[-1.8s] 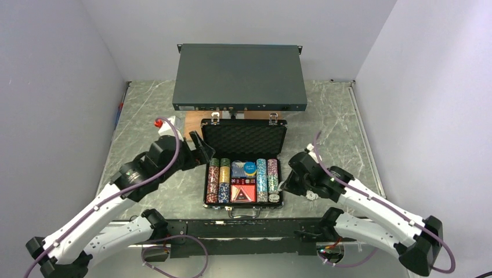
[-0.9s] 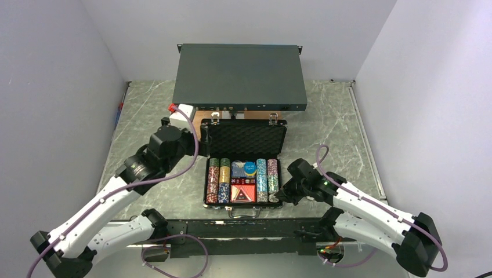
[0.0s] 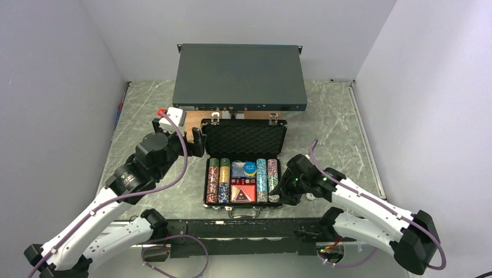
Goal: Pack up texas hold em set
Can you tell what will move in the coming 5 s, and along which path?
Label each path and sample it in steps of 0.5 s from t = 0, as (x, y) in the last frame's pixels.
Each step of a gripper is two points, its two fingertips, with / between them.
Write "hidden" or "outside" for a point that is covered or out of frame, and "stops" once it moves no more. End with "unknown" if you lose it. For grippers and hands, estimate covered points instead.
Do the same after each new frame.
robot's right gripper: (271, 193)/(279, 200) (271, 196)/(277, 202) (268, 197)/(275, 203) (269, 189)/(275, 194) (269, 178)/(283, 187) (300, 185)/(318, 201) (301, 189)/(319, 201) (304, 191)/(316, 200) (306, 193)/(314, 198) (309, 185)/(317, 191) (309, 179)/(317, 184)

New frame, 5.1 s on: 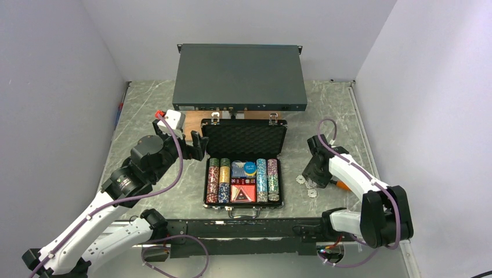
robot's right gripper: (308, 179)/(318, 185) (304, 179)/(320, 189) (311, 177)/(325, 188) (311, 177)/(323, 187) (314, 179)/(321, 184) (314, 174)/(321, 180) (309, 177)/(316, 182) (307, 180)/(315, 186) (304, 178)/(319, 189) (304, 184)/(319, 194) (299, 187)/(314, 195)

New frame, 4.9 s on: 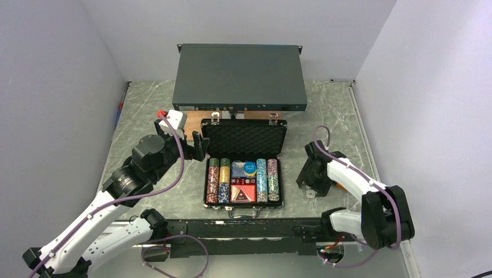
white poker chip: (311, 194) (306, 192) (304, 190) (304, 190) (303, 190) (300, 188) (291, 192) stops
robot's right gripper: (301, 187)/(316, 195) (297, 187)/(310, 193) (301, 186)/(312, 193) (300, 186)/(311, 192) (301, 187)/(308, 192) (297, 187)/(305, 191) (309, 181)/(314, 185) (303, 180)/(312, 185) (285, 184)/(298, 192) (285, 188)/(295, 198) (286, 190)/(294, 200)

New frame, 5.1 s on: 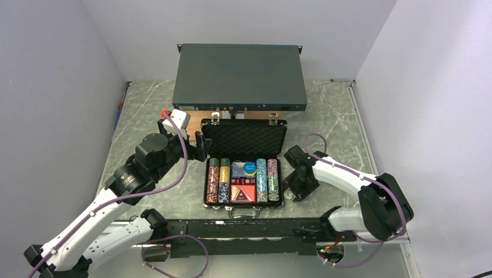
white poker chip: (288, 194) (288, 194) (293, 192) (291, 187) (291, 187) (291, 187) (291, 186) (291, 185) stops
robot's right gripper: (286, 190)/(294, 200) (287, 190)/(293, 198) (291, 189)/(297, 196) (301, 184)/(304, 188) (290, 179)/(300, 189) (288, 181)/(297, 190) (289, 182)/(295, 188) (292, 180)/(297, 185) (285, 177)/(296, 187) (284, 180)/(294, 188) (285, 181)/(292, 187)

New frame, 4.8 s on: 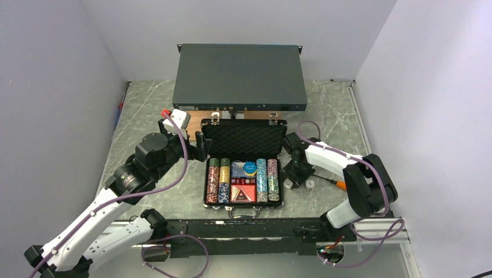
white poker chip: (288, 184) (289, 183) (300, 183) (309, 183) (311, 186) stops
robot's right gripper: (285, 180)/(292, 187) (288, 180)/(294, 186) (296, 176)/(302, 183) (308, 180)/(314, 187) (310, 182)/(316, 188) (306, 178)/(318, 189) (290, 171)/(302, 181) (290, 173)/(302, 183) (294, 171)/(306, 180) stops

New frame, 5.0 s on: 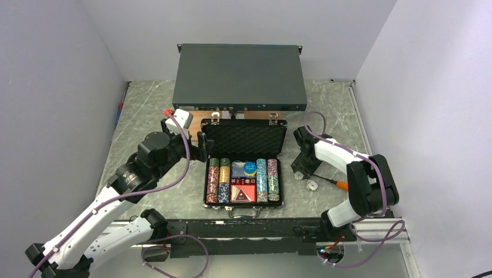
white poker chip: (298, 175) (297, 174) (297, 174) (295, 173) (296, 173) (301, 175) (309, 180) (311, 183) (297, 170) (288, 163) (288, 163)
robot's right gripper: (297, 172)/(303, 177) (299, 169)/(304, 173) (292, 170)/(304, 178) (293, 169)/(300, 174) (295, 170)/(301, 174) (302, 167)/(308, 172) (310, 177)/(316, 183) (311, 179)/(317, 184) (310, 178)/(319, 186) (288, 154)/(303, 164) (289, 154)/(289, 154)

